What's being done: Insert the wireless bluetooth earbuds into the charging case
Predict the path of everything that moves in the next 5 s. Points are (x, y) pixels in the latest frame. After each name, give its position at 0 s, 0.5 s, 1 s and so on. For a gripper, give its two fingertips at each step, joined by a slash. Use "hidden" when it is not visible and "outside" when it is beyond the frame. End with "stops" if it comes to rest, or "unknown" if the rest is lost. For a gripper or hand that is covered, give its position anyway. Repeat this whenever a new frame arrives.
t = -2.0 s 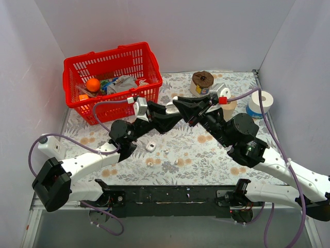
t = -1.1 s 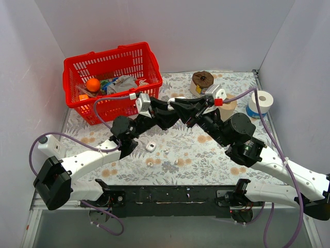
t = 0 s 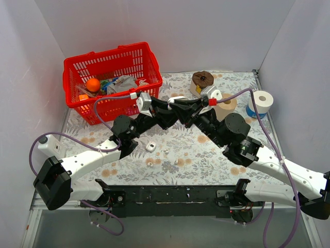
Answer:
white open charging case: (177, 102) (177, 103) (177, 102) (176, 102) (174, 104) (172, 107) (171, 108) stops
white earbud: (170, 104) (170, 105) (171, 105) (172, 105) (170, 107) (167, 109) stops
robot's left gripper: (184, 104)/(186, 109) (184, 105)/(186, 109) (183, 105)/(186, 109) (182, 103)/(185, 108) (181, 105)/(184, 109) (178, 108)/(181, 113) stops
robot's right gripper: (171, 102)/(173, 100) (171, 103)/(173, 101) (171, 104)/(177, 100) (170, 104)/(182, 96) (175, 97)/(186, 91) (181, 102)/(181, 102) (176, 105)/(176, 105) (173, 107)/(173, 107) (171, 106)/(171, 106) (169, 106)/(169, 106) (168, 106)/(168, 106)

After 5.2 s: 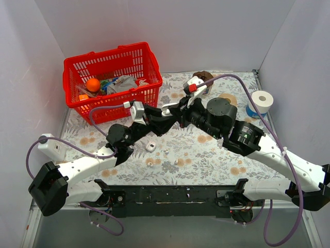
white open charging case: (170, 110) (169, 112) (167, 114) (168, 116) (170, 118) (171, 117) (172, 117) (172, 117) (172, 116) (172, 113) (173, 113)
white earbud: (167, 112) (165, 115) (164, 117) (165, 119) (166, 120) (167, 120) (168, 119) (167, 118) (168, 116) stops
robot's left gripper: (178, 111)/(180, 116) (176, 115)/(178, 119) (176, 117)/(178, 121) (178, 120)/(179, 124) (178, 120)/(179, 125) (178, 118)/(180, 123) (179, 119)/(181, 123) (179, 119)/(181, 124) (179, 117)/(181, 122) (180, 114)/(182, 119) (181, 114)/(183, 119)
robot's right gripper: (169, 107)/(169, 107) (168, 109)/(168, 109) (170, 109)/(170, 109) (172, 109)/(172, 109) (172, 111)/(172, 111) (173, 115)/(173, 115) (171, 117)/(171, 117) (170, 118)/(170, 118) (170, 116)/(170, 116) (171, 114)/(171, 114) (174, 111)/(174, 111)

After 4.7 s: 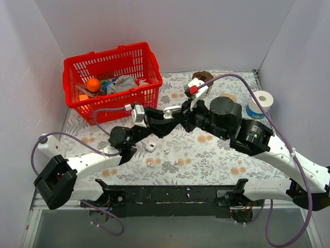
white open charging case: (173, 112) (173, 113) (174, 114) (174, 114) (173, 114) (173, 113) (173, 114) (173, 114) (169, 117) (161, 122) (154, 131)
white earbud: (168, 113) (168, 114) (168, 115) (169, 115) (170, 116) (170, 116) (170, 116) (169, 122) (166, 150) (162, 163) (161, 161)
robot's left gripper: (180, 113)/(182, 118) (181, 115)/(183, 120) (181, 116)/(183, 121) (181, 116)/(183, 121) (181, 115)/(183, 120) (181, 114)/(182, 120) (181, 114)/(182, 120) (181, 115)/(183, 120) (179, 117)/(181, 122) (160, 119)/(163, 121) (162, 132)/(163, 137)
robot's right gripper: (172, 113)/(172, 113) (174, 111)/(174, 111) (171, 112)/(171, 112) (173, 112)/(177, 109) (174, 112)/(176, 110) (176, 111)/(176, 111) (173, 113)/(174, 112) (170, 113)/(171, 113) (173, 111)/(173, 111) (193, 109)/(199, 108) (189, 128)/(201, 124)

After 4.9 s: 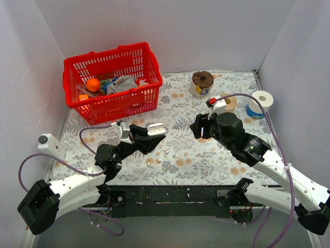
white open charging case: (156, 129) (144, 137) (143, 139) (143, 139) (143, 139) (143, 139) (143, 139) stops
white earbud: (176, 156) (176, 156) hidden hidden hidden hidden hidden (189, 148) hidden hidden hidden
robot's left gripper: (163, 130)/(165, 134) (151, 137)/(153, 141) (150, 140)/(152, 143) (150, 140)/(152, 144) (149, 140)/(152, 144) (149, 140)/(152, 144) (150, 140)/(152, 144) stops
robot's right gripper: (191, 125)/(202, 121) (183, 152)/(189, 149) (173, 157)/(180, 150) (175, 157)/(181, 151) (174, 159)/(179, 154) (172, 158)/(177, 153) (174, 156)/(176, 155) (188, 146)/(190, 146) (187, 143)/(196, 143) (184, 145)/(192, 140) (185, 147)/(192, 142)

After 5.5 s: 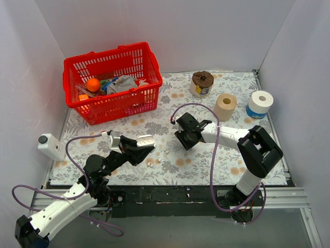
white open charging case: (145, 141) (145, 141) (145, 141) (145, 141) (151, 132) (158, 122) (166, 110) (169, 106) stops
white earbud: hidden hidden hidden hidden (181, 110) (180, 109) (179, 107) stops
robot's left gripper: (152, 142)/(154, 146) (151, 142)/(153, 146) (151, 142)/(153, 146) (151, 142)/(153, 146) (155, 138)/(157, 142) (169, 115)/(172, 120) (176, 109)/(178, 114) (177, 107)/(179, 113) stops
robot's right gripper: (185, 147)/(190, 144) (185, 147)/(190, 143) (186, 148)/(190, 145) (188, 146)/(189, 144) (182, 117)/(184, 116) (178, 108)/(179, 106) (178, 106)/(179, 103) (177, 105)/(178, 103) (176, 104)/(176, 102) (178, 103)/(179, 101) (179, 104)/(180, 102)

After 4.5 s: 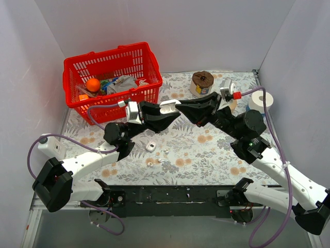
white open charging case: (170, 106) (170, 106) (170, 105) (170, 104) (164, 107) (153, 123) (141, 134) (140, 137) (138, 139) stops
white earbud: (177, 103) (179, 104) (180, 110) (188, 155) (214, 188) (213, 187) (212, 187) (212, 187) (212, 187) (212, 187) (210, 188)
robot's left gripper: (178, 107)/(180, 113) (178, 106)/(180, 112) (178, 106)/(180, 112) (178, 105)/(180, 111) (170, 107)/(173, 111) (158, 123)/(161, 127) (149, 133)/(151, 138) (147, 137)/(149, 141) (146, 139)/(148, 143) stops
robot's right gripper: (177, 103)/(178, 101) (179, 103)/(180, 101) (178, 104)/(179, 102) (176, 108)/(181, 100) (188, 104)/(196, 98) (197, 130)/(207, 129) (197, 155)/(205, 155) (206, 184)/(215, 184) (212, 187)/(221, 190) (210, 183)/(218, 186) (209, 183)/(214, 186)

